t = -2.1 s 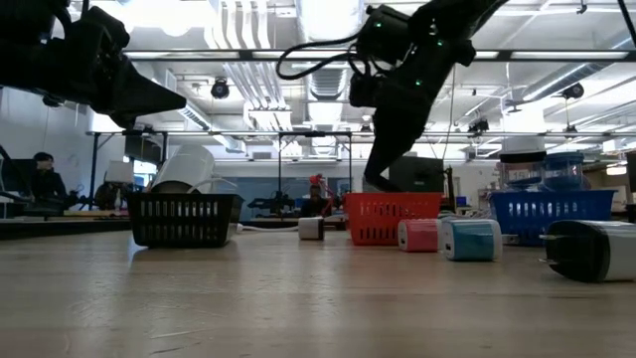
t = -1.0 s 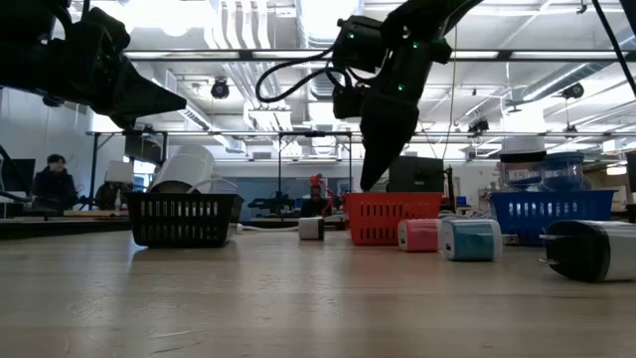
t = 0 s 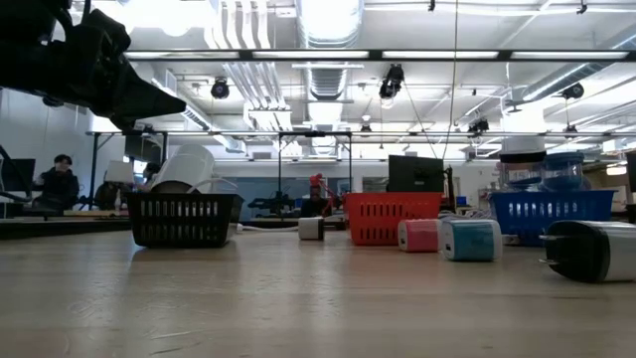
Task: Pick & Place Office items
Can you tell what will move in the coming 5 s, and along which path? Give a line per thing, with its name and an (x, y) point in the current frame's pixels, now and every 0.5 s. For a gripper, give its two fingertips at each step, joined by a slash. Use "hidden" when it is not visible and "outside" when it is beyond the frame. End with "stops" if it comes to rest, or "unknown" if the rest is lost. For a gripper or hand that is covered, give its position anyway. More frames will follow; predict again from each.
small white charger with black end: (311, 229) (311, 229) (311, 229) (311, 229) (311, 229) (311, 229) (311, 229) (311, 229) (311, 229) (297, 182) (273, 105)
robot's left gripper: (186, 106)/(186, 106) (186, 106)/(186, 106) (186, 104)/(186, 104) (203, 85)/(203, 85) (276, 80)/(276, 80) (303, 154)/(303, 154) (320, 202)/(317, 207) (318, 228)/(312, 235) (316, 232)/(305, 239) (306, 234)/(301, 236) (304, 133)/(299, 130)
robot's right gripper: outside outside (503, 18)/(501, 20) (501, 55)/(499, 57) (498, 62)/(496, 63) (498, 67)/(496, 69) (497, 73)/(495, 74) (497, 75)/(495, 77) stops

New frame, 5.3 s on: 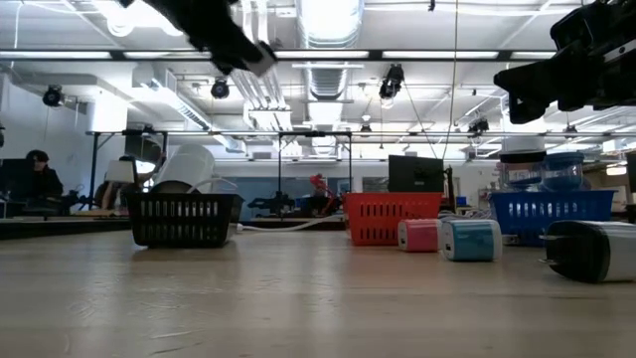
small white charger with black end: (259, 59) (191, 41) (167, 62) (162, 81) (169, 45) (193, 59) (209, 115) hidden hidden hidden hidden
robot's left gripper: (271, 73)/(267, 65) (204, 52)/(197, 40) (178, 70)/(171, 58) (173, 88)/(165, 77) (175, 58)/(167, 43) (200, 61)/(198, 47) (221, 120)/(220, 109) (195, 191)/(194, 187) (190, 218)/(188, 218) (182, 224)/(178, 224) (210, 174)/(206, 168)

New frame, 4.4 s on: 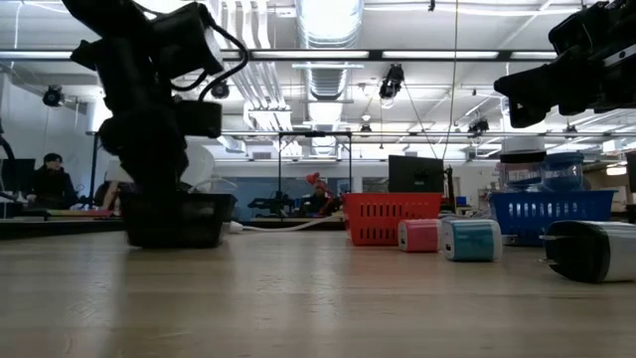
robot's left gripper: (185, 222)/(182, 222) (205, 192)/(201, 189) (217, 57)/(215, 54) (179, 48)/(178, 48) (172, 83)/(172, 82) (172, 90)/(172, 90) stops
robot's right gripper: (497, 85)/(495, 86) (497, 85)/(495, 86) (496, 81)/(494, 83) (491, 83)/(490, 84) (489, 85)/(488, 86) (489, 85)/(488, 86) (487, 86)/(486, 88) (487, 86)/(486, 87) (493, 18)/(491, 20) (566, 26)/(562, 29) outside

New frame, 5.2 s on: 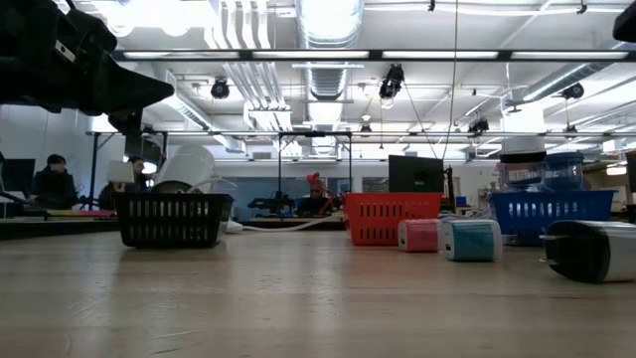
flat teal block: hidden hidden hidden hidden hidden hidden hidden hidden (510, 0) (525, 14) (520, 28)
robot's left gripper: (172, 91)/(172, 91) (172, 93)/(172, 93) (172, 95)/(172, 94) (172, 95)/(172, 95) (172, 96)/(172, 96) (172, 97)/(172, 96) (172, 98)/(172, 98) (173, 101)/(173, 100) (176, 106)/(176, 105) stops
robot's right gripper: outside outside outside outside outside outside outside outside outside (527, 13)/(510, 30) (528, 29)/(510, 45)

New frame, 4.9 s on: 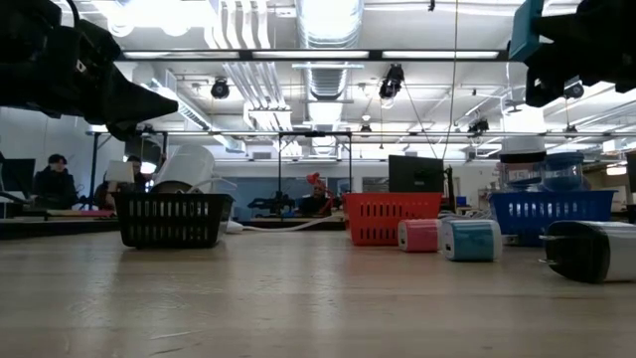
flat teal block: (526, 29) (499, 23) (462, 30) (404, 75) hidden hidden hidden hidden hidden hidden hidden
robot's right gripper: (528, 29)/(510, 44) (510, 38)/(498, 53) (461, 30)/(456, 43) (400, 97)/(400, 100) (386, 174)/(383, 170) (390, 204)/(386, 200) (391, 213)/(387, 209) (399, 204)/(392, 198) (376, 21)/(369, 35) outside outside

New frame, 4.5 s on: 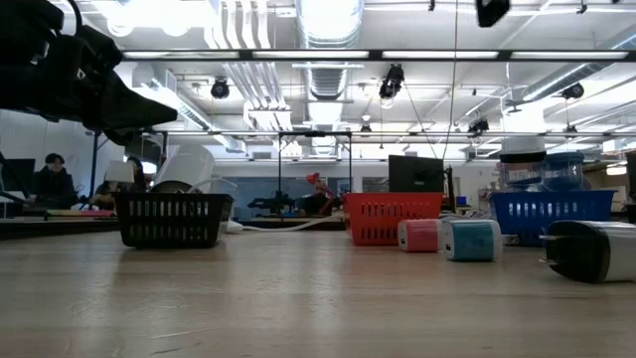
teal and white USB charger: (471, 240) (471, 240) (471, 240) (471, 240) (471, 240) (471, 240) (471, 240) (471, 240) (471, 240) (465, 192) (459, 133)
robot's left gripper: (176, 116)/(176, 116) (176, 116)/(176, 116) (176, 116)/(176, 116) (180, 99)/(180, 99) (231, 58)/(231, 57) (339, 66)/(339, 65) (461, 133)/(470, 121) (469, 198)/(487, 191) (476, 236)/(495, 239) (476, 242)/(486, 245) (473, 192)/(479, 191)
robot's right gripper: outside outside (513, 8)/(513, 8) (507, 49)/(507, 49) (507, 53)/(507, 53) (507, 55)/(507, 55) (506, 63)/(506, 63) (506, 63)/(506, 63) (502, 71)/(502, 71) stops

